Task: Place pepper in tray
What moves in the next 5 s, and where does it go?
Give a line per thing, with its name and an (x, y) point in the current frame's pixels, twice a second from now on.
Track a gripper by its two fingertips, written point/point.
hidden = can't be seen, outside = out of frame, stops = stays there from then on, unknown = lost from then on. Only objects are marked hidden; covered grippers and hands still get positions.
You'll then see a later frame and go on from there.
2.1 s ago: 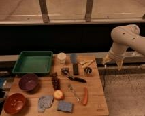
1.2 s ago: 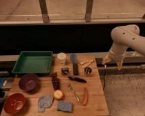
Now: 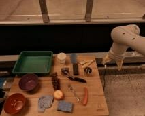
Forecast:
robot's right gripper: (104, 64)/(119, 68) (95, 68)/(109, 71) (83, 76)/(98, 76) (82, 78)/(97, 78) (78, 87)/(92, 88) (77, 92)/(91, 93) (78, 92)/(91, 93) (80, 94)/(93, 95) (80, 95)/(92, 97) (84, 97)/(88, 97) (85, 96)/(86, 96)

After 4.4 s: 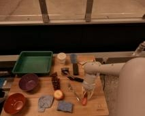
red chili pepper: (85, 97) (85, 94) (85, 92) (84, 81) (76, 68) (71, 63) (75, 65) (66, 61) (57, 59) (48, 57) (42, 56)
robot's right gripper: (83, 97)/(89, 97) (85, 96)/(86, 97) (86, 91)/(87, 92) (86, 81)/(87, 81) (76, 68)/(77, 68) (73, 64)/(74, 64) (76, 65)/(77, 65) (70, 63)/(71, 63) (56, 59)/(57, 59) (51, 58)/(52, 58) (44, 57)/(45, 57)

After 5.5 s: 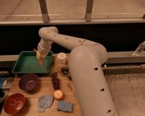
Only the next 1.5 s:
robot's right gripper: (41, 58)/(42, 58) (42, 58)/(43, 57) (39, 59)/(45, 57) (36, 59)/(48, 56)

